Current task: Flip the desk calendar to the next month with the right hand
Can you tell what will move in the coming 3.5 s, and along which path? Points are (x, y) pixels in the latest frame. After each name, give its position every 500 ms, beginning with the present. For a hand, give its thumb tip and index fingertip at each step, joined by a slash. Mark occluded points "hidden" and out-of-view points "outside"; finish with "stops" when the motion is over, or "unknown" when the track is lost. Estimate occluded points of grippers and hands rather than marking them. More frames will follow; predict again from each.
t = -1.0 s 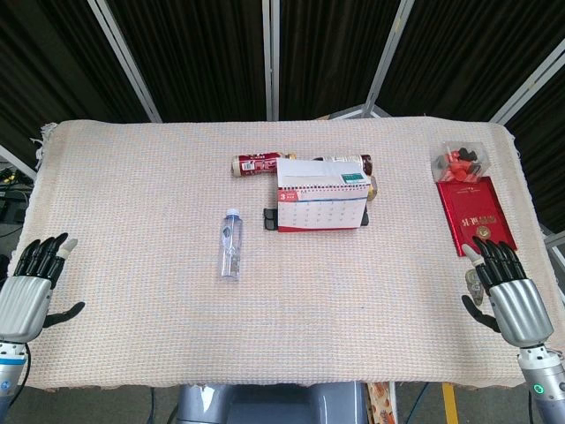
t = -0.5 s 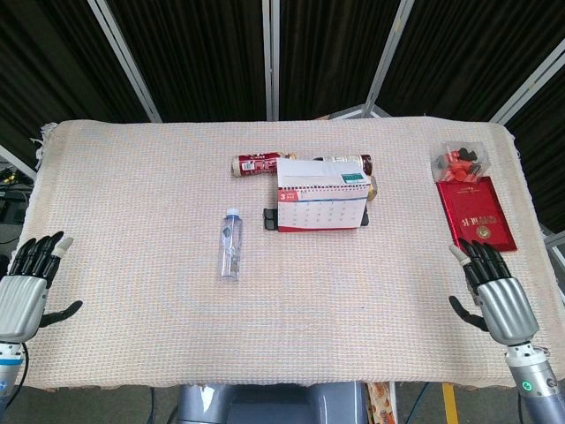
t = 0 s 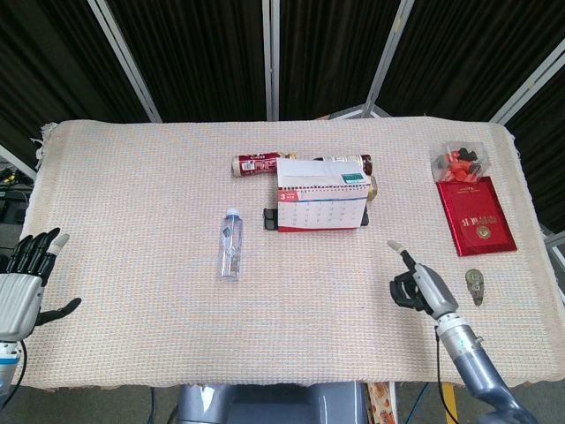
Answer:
white desk calendar: (322, 196) (322, 196) (322, 196) (317, 193) (308, 191) (305, 192) (304, 188) (305, 186)
long black stand: (316, 218) (316, 218) (316, 218) (311, 216) (304, 212) stops
right robot hand: (394, 284)/(389, 243) (370, 271)/(370, 235) (357, 259)/(359, 228) (343, 250)/(347, 220) (322, 242)/(325, 211) (316, 232)/(310, 199) (322, 227)/(313, 185) (323, 226)/(319, 176)

